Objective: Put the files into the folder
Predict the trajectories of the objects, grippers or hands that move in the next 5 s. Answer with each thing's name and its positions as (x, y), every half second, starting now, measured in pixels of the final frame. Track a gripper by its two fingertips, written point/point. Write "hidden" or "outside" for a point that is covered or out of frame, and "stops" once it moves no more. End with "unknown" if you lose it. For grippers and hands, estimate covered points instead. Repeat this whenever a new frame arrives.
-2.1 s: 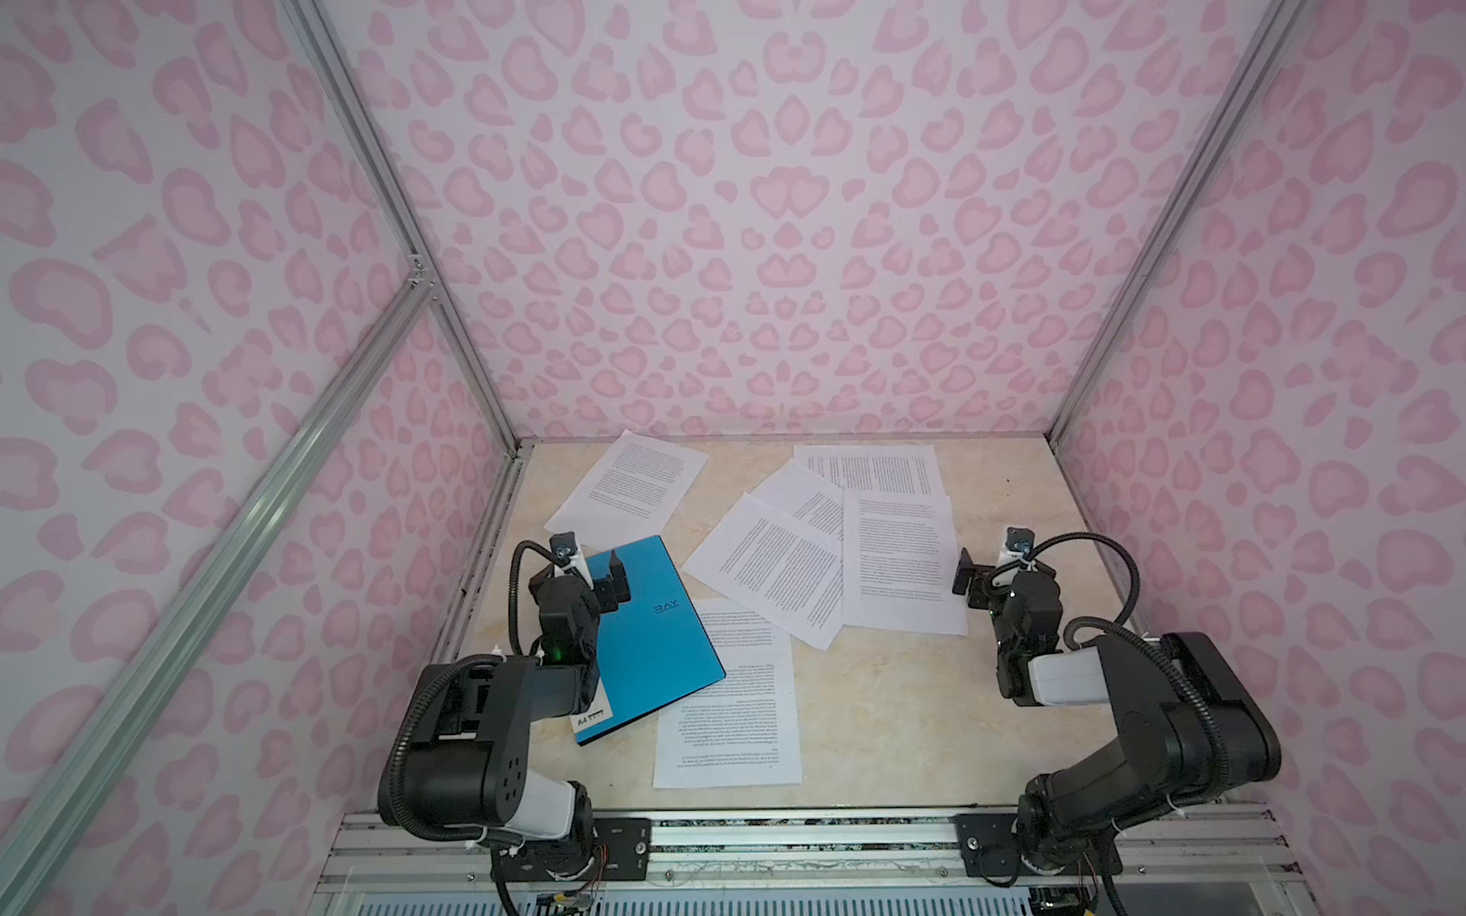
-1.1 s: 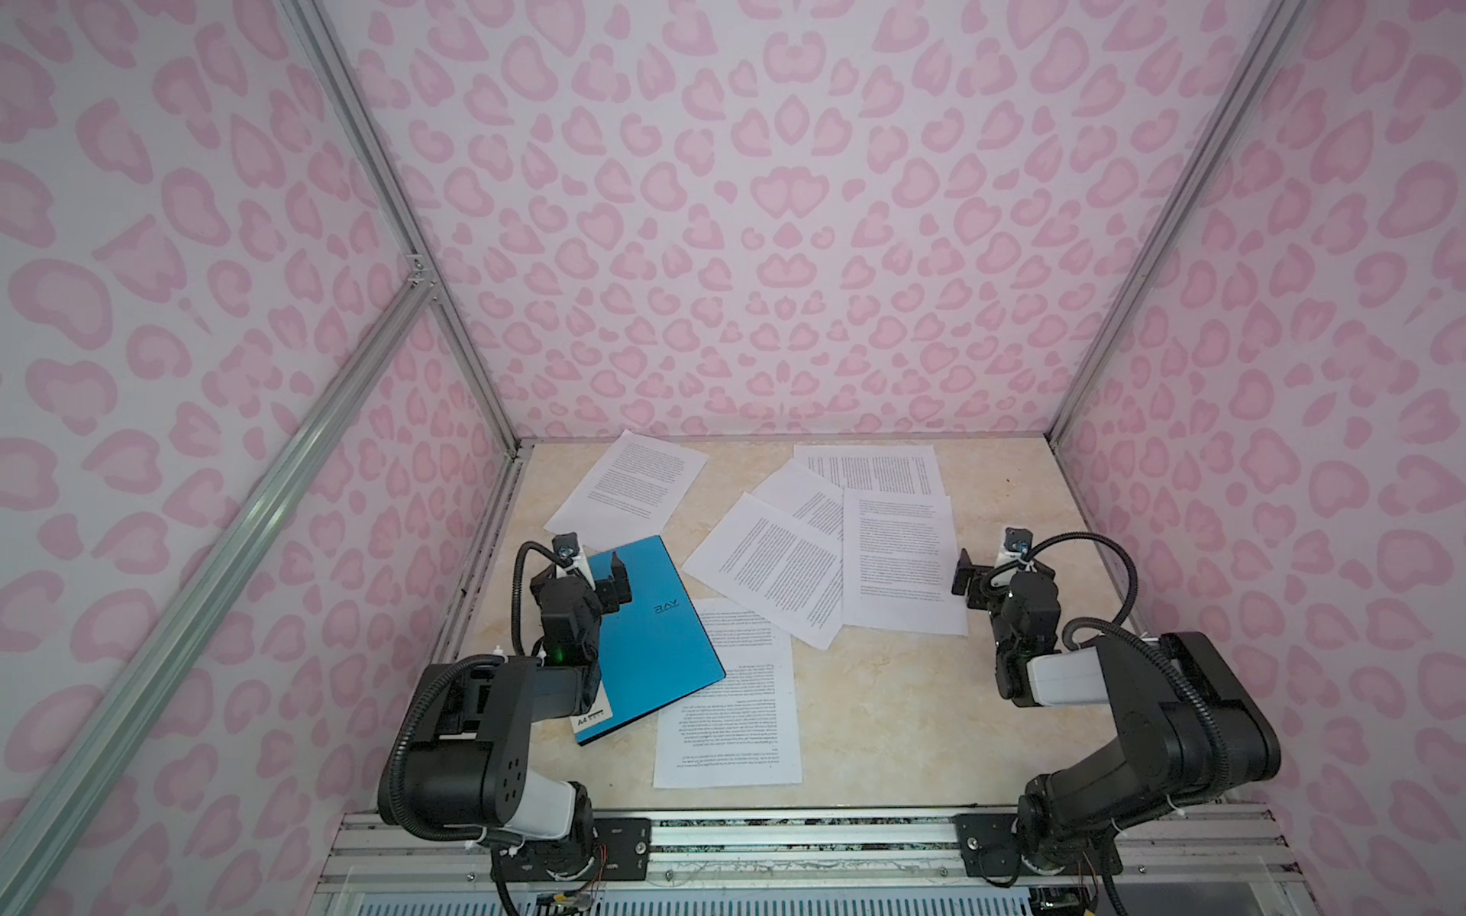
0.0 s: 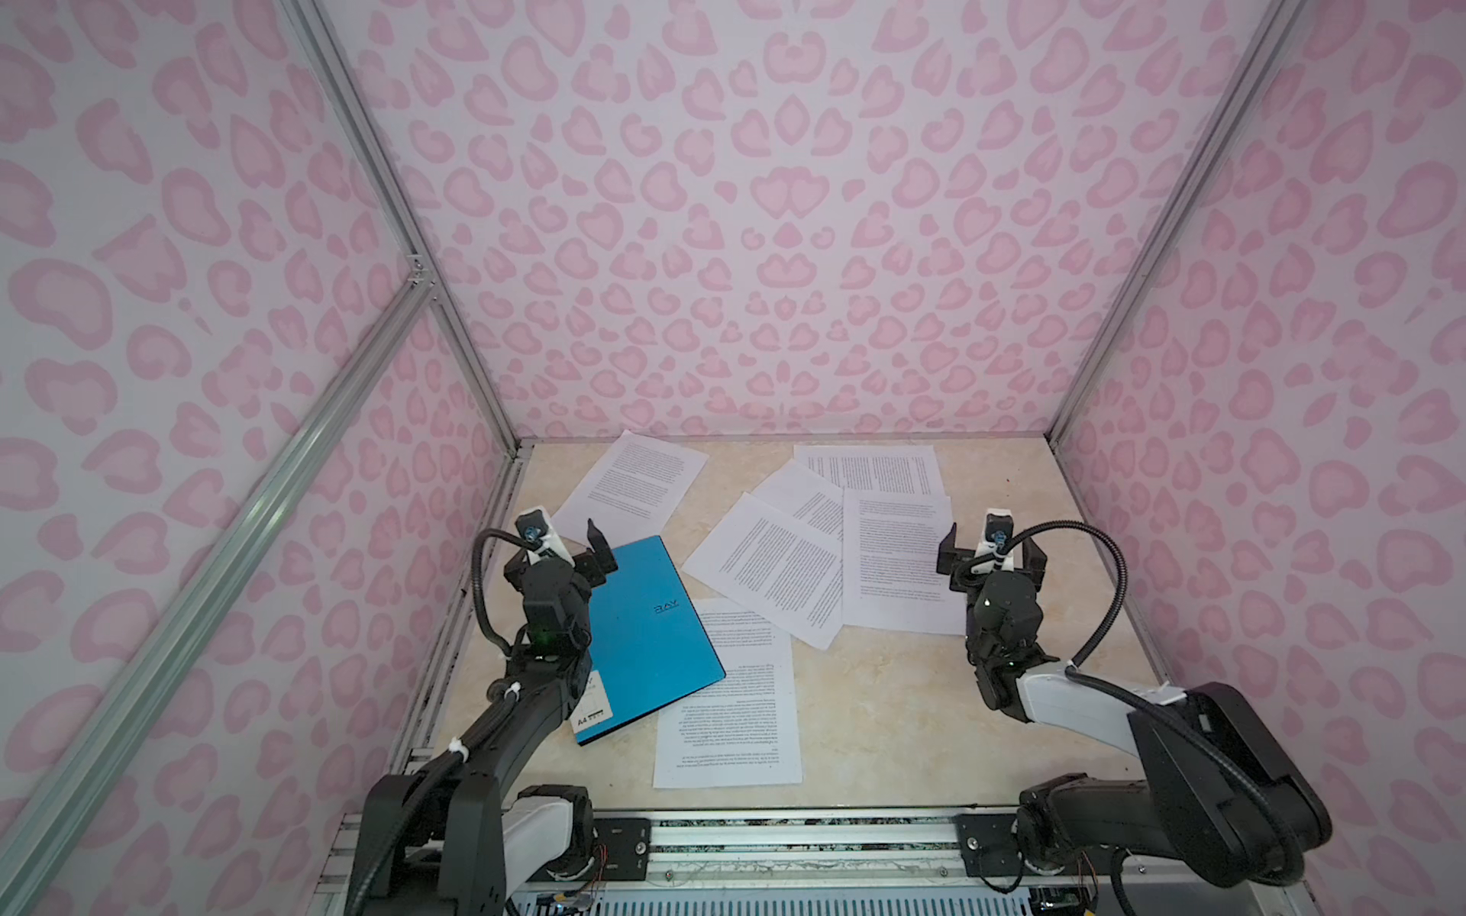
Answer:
blue folder with black inside: (625, 634) (625, 634) (625, 634) (625, 634) (632, 629) (657, 608) (676, 591) stops
robot's left gripper: (531, 543)/(590, 523) (520, 652)/(562, 602) (533, 715)/(569, 659) (546, 697)/(583, 645) (559, 669)/(595, 622) (595, 630)/(632, 591) (613, 618)/(651, 580) (663, 687)/(690, 642) (670, 675)/(691, 629) (672, 672)/(690, 628) (680, 663)/(692, 622)
robot's right gripper: (958, 527)/(1024, 535) (909, 504)/(963, 510) (824, 557)/(871, 552) (796, 591)/(843, 578) (794, 598)/(841, 584) (799, 597)/(845, 585) (797, 599)/(842, 589) (793, 604)/(838, 594) (792, 605)/(837, 594) (788, 609)/(831, 599) (785, 611)/(827, 601)

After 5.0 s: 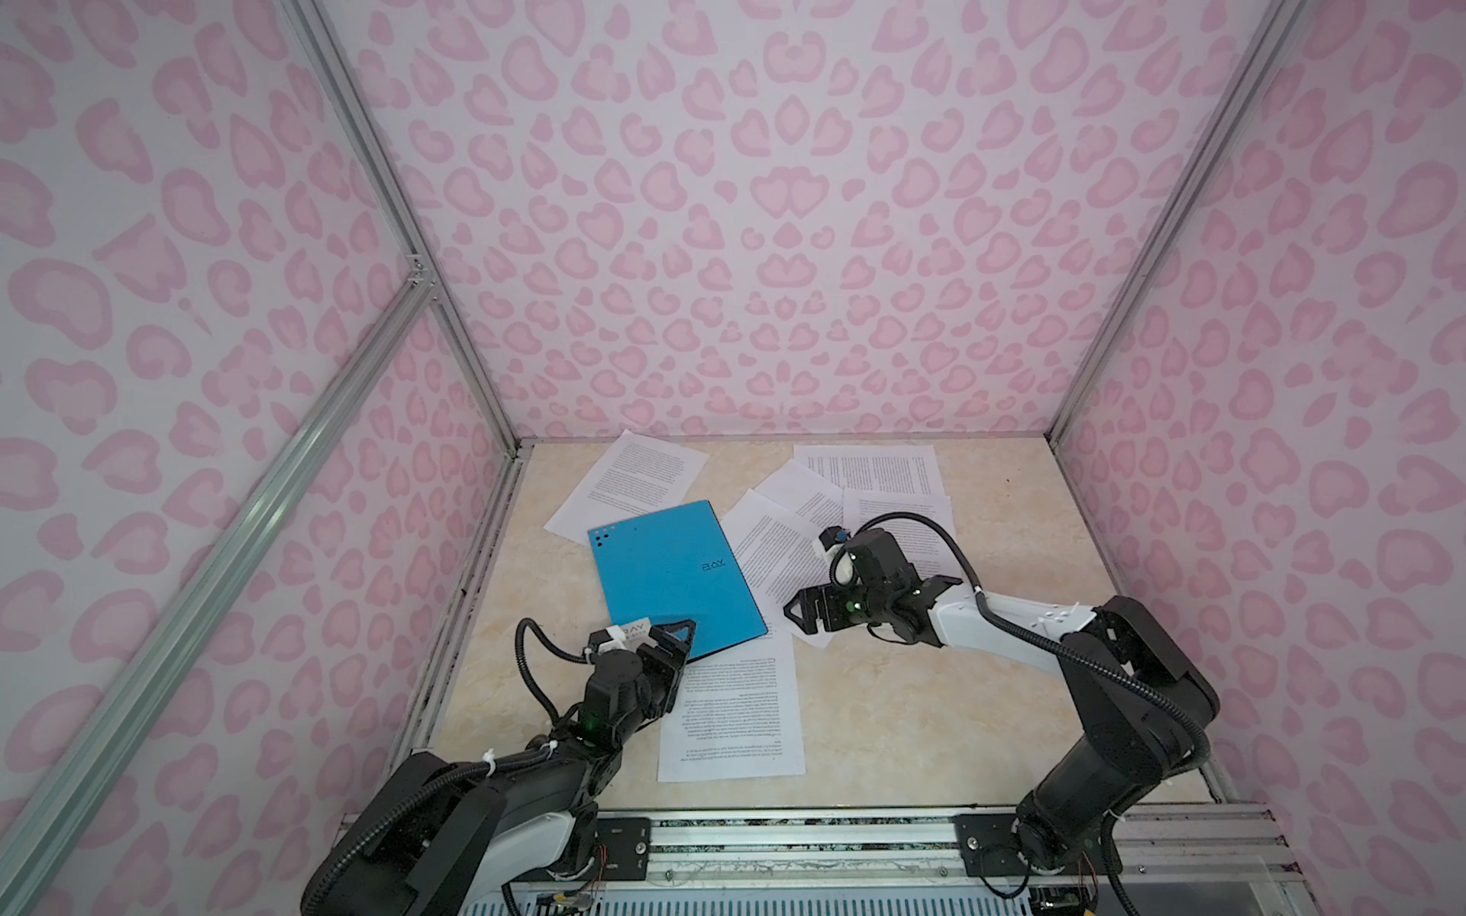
blue folder with black inside: (676, 586) (677, 574) (679, 564) (680, 561) (679, 560) (673, 554) (673, 550) (684, 543) (699, 541) (733, 534) (752, 534)
printed paper sheet: (731, 685) (731, 685) (731, 685) (731, 685) (731, 685) (731, 685) (731, 685) (733, 683) (762, 677) (833, 676) (832, 676)
printed paper sheet: (625, 492) (625, 492) (625, 492) (625, 492) (625, 492) (621, 490) (619, 490) (619, 491) (627, 492) (651, 493) (655, 497)
printed paper sheet: (777, 568) (777, 568) (777, 568) (777, 568) (777, 568) (777, 568) (777, 568) (777, 568) (784, 567) (816, 566) (828, 566)
robot's left gripper: (680, 664)/(692, 623) (687, 650)/(697, 611) (695, 618)/(702, 588) (696, 618)/(703, 589) (696, 619)/(703, 590) (696, 618)/(703, 590) (713, 601)/(726, 579) (719, 677)/(764, 670) (767, 688)/(815, 689) (848, 668)/(894, 675) (801, 680)/(848, 697)
robot's right gripper: (786, 611)/(827, 601) (783, 612)/(824, 602) (780, 606)/(822, 597) (747, 570)/(783, 571) (729, 567)/(760, 572) (730, 558)/(745, 564) (730, 546)/(731, 546) (731, 523)/(732, 523) (738, 523)/(739, 524) (761, 511)/(762, 512) (779, 517)/(780, 518)

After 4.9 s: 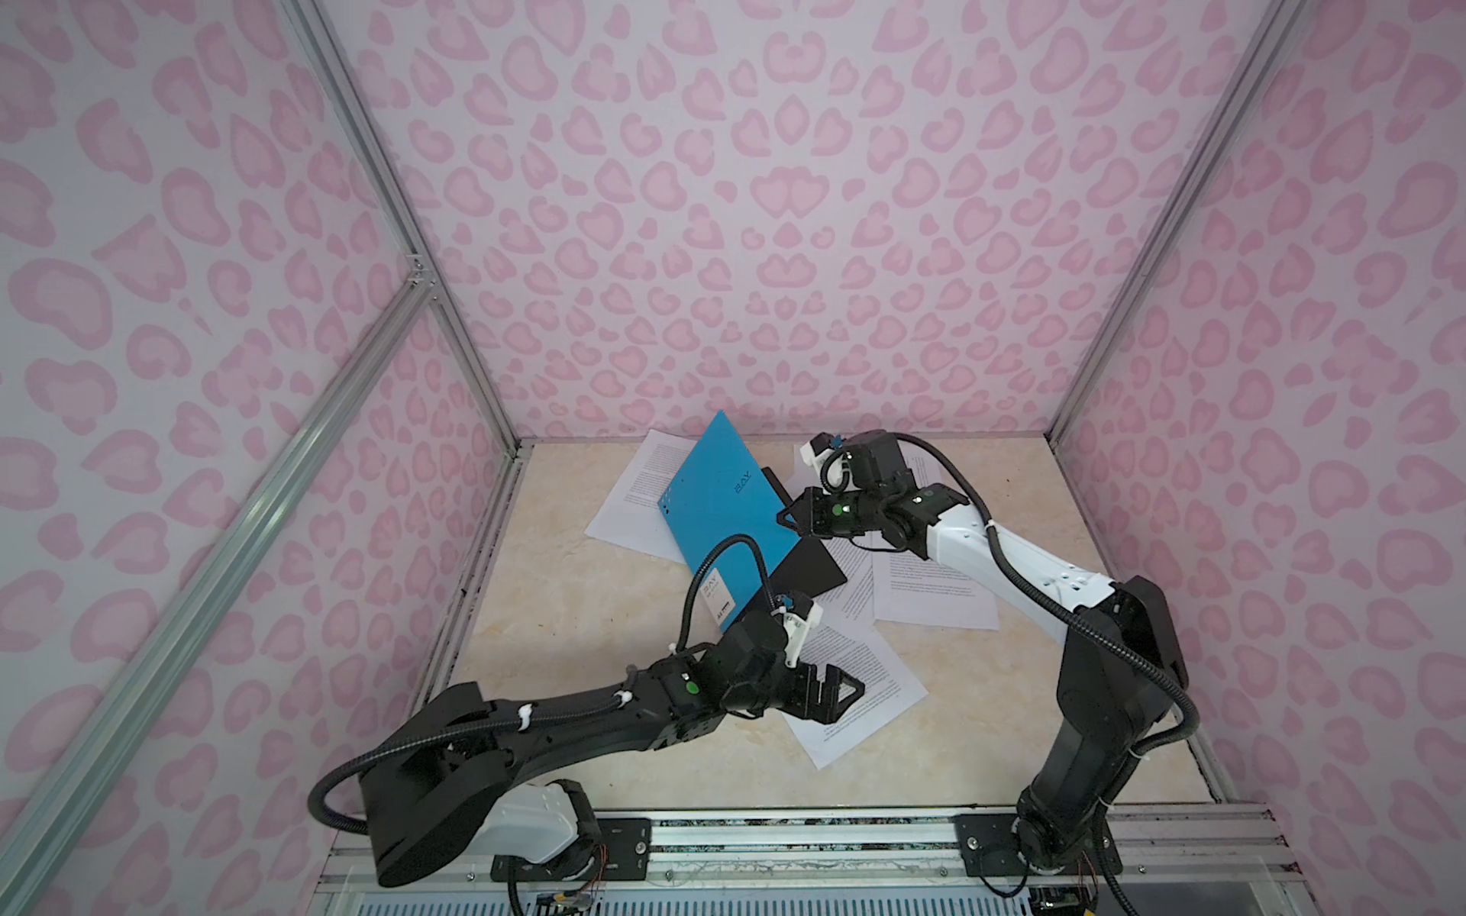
blue folder with black inside: (751, 534) (756, 536) (728, 579) (719, 589) (700, 600) (680, 611) (673, 623) stops
robot's left gripper: (817, 675)/(863, 690) (696, 651)/(744, 656) (639, 649)/(695, 641) (627, 648)/(686, 639) (612, 586)/(669, 569) (590, 556)/(635, 528) (613, 595)/(652, 564) (652, 667)/(681, 631) (649, 661)/(680, 625) (631, 667)/(667, 631) (629, 666)/(666, 631)
robot's right gripper: (778, 518)/(779, 518) (771, 513)/(773, 513) (751, 557)/(752, 557) (734, 571)/(748, 566) (654, 607)/(681, 589) (571, 668)/(605, 640) (668, 620)/(697, 606) (708, 627)/(727, 622) (689, 626)/(702, 623) stops

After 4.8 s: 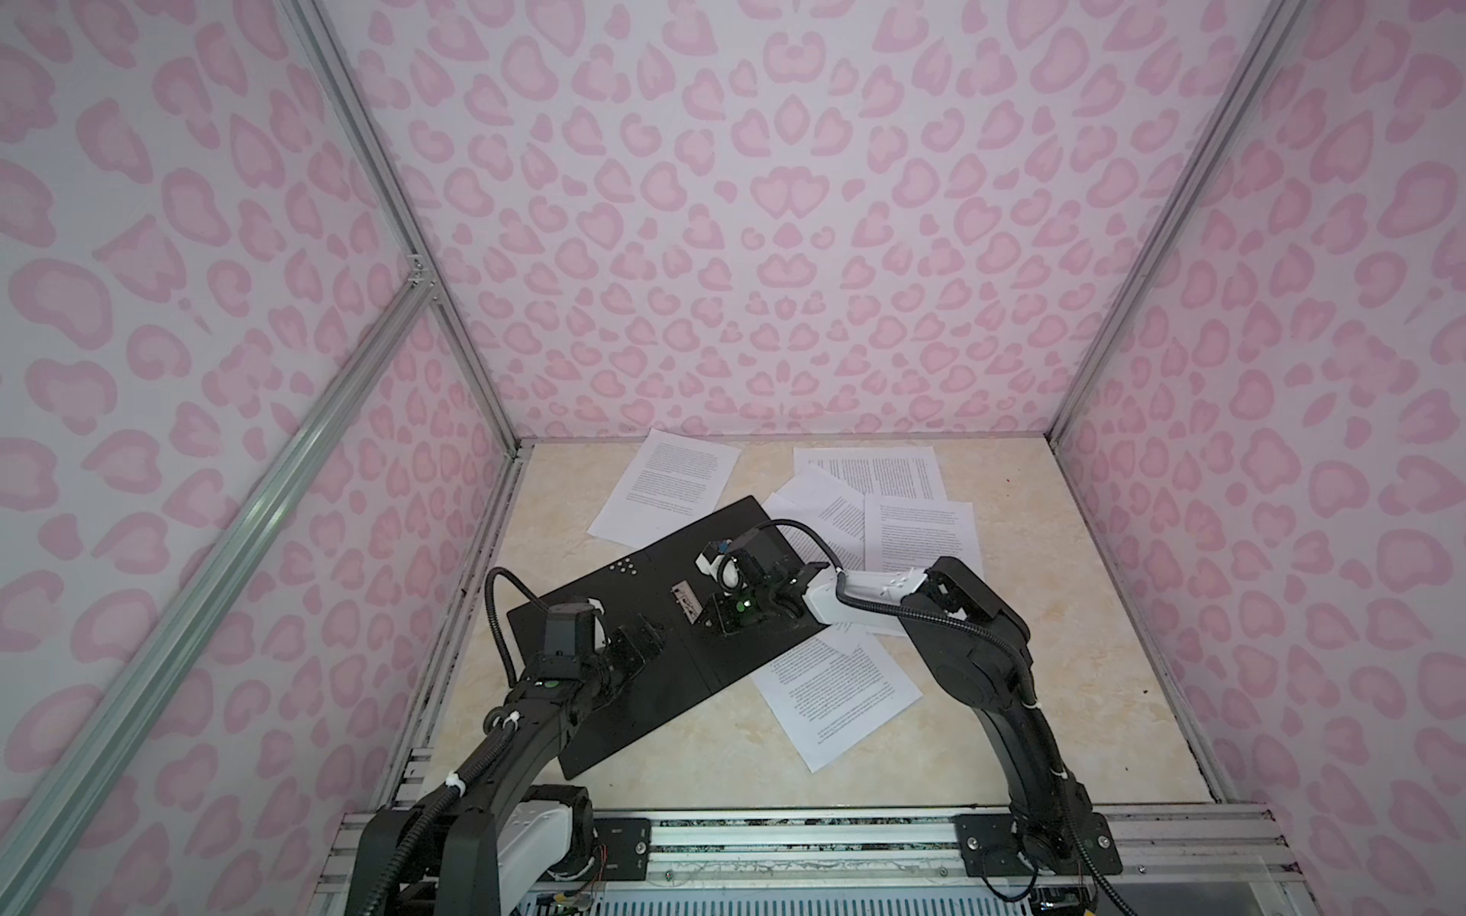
printed paper sheet: (827, 680) (827, 680) (827, 680) (827, 680) (830, 683) (836, 688) (842, 709) stops
robot's right gripper: (694, 627)/(699, 626) (698, 627)/(699, 626) (703, 625)/(704, 625) (707, 618)/(709, 618) (712, 614)/(713, 614) (712, 607)/(714, 607) (723, 618)/(730, 617) (694, 594)/(699, 593) (684, 567)/(700, 564) (707, 595)/(730, 588) (699, 602)/(712, 599)

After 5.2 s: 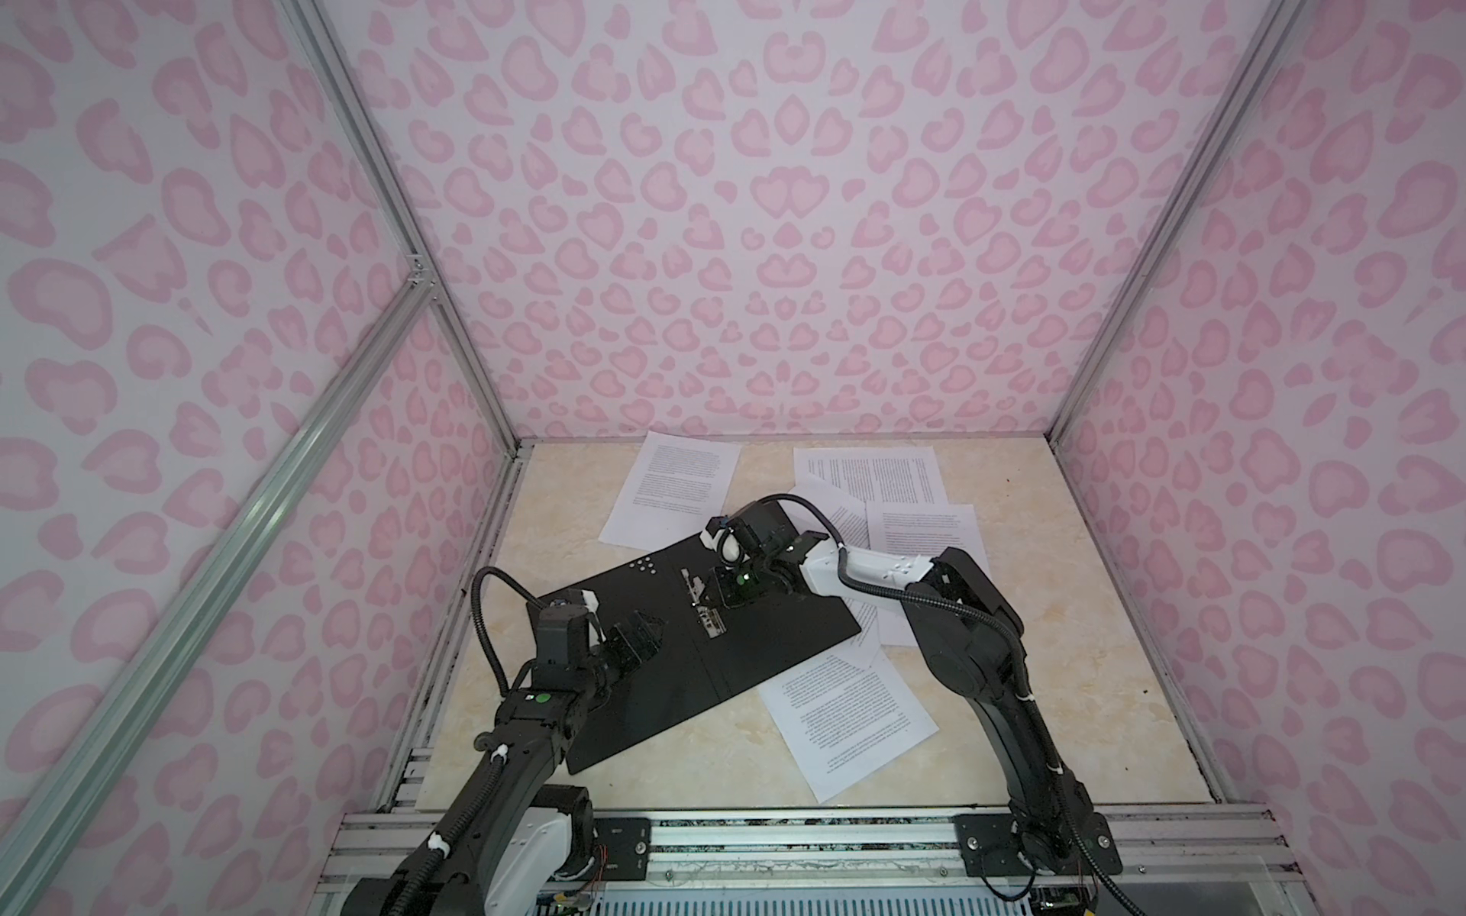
blue folder with black inside: (692, 630) (685, 621) (667, 626) (652, 632) stops
printed paper sheet: (843, 712) (843, 712) (843, 712) (843, 712) (843, 712) (843, 712) (845, 709) (854, 694) (868, 689) stops
robot's left gripper: (625, 654)/(663, 623) (613, 637)/(653, 610) (606, 641)/(647, 613) (604, 642)/(645, 613) (615, 641)/(655, 615) (739, 655)/(786, 655) (813, 702)/(863, 717) (849, 707)/(897, 719) (858, 704)/(904, 715) stops
robot's right gripper: (699, 601)/(707, 600) (694, 592)/(696, 592) (681, 592)/(682, 593) (657, 599)/(665, 603) (681, 574)/(708, 580) (817, 604)/(856, 601) (900, 659)/(951, 673) (920, 693)/(973, 716) (914, 673)/(963, 700) (902, 662)/(939, 690) (906, 676)/(927, 694)

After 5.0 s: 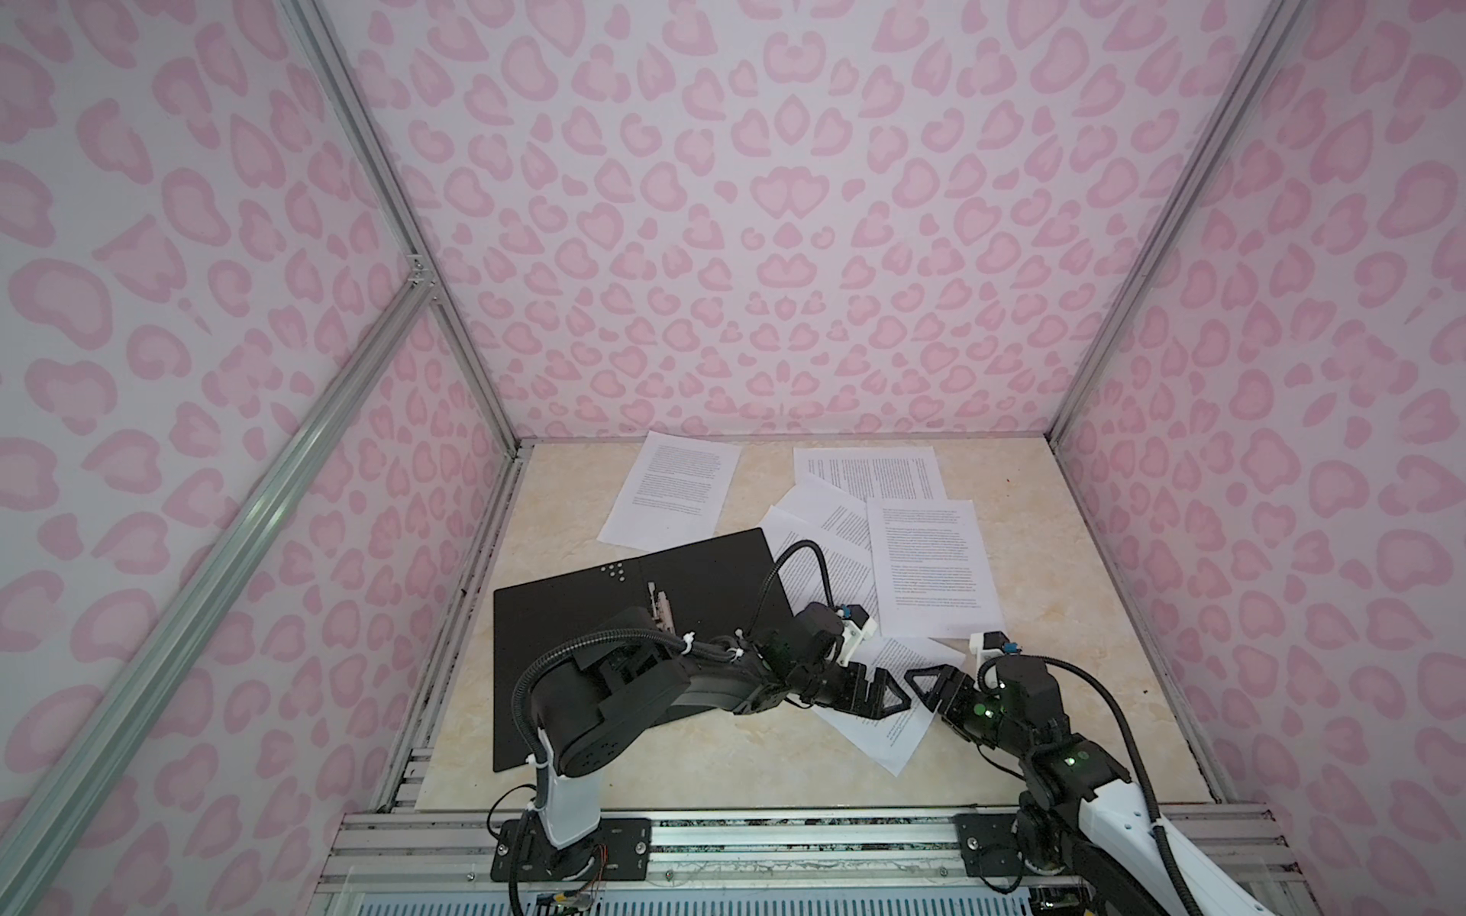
printed paper sheet: (875, 680) (871, 680) (887, 635) (908, 594) (916, 541) (854, 552) (835, 590) (828, 609) (810, 621) (738, 622) (675, 630)
printed paper sheet: (932, 568) (930, 563) (942, 544) (963, 532) (985, 528) stops
robot's left gripper: (863, 699)/(906, 707) (859, 706)/(899, 713) (853, 685)/(886, 709) (818, 652)/(857, 686) (764, 624)/(813, 655) (745, 584)/(800, 619) (764, 577)/(810, 622) (779, 584)/(815, 624) (814, 611)/(816, 613) (722, 573)/(724, 573) (620, 637)/(622, 636)
robot's right gripper: (906, 676)/(927, 694) (912, 684)/(913, 685) (920, 621)/(922, 622) (937, 573)/(939, 573) (917, 533)/(919, 532) (888, 544)/(890, 542) (879, 582)/(880, 578) (878, 608)/(879, 604) (875, 611)/(876, 601) (849, 559)/(902, 514) (776, 589)/(822, 571)

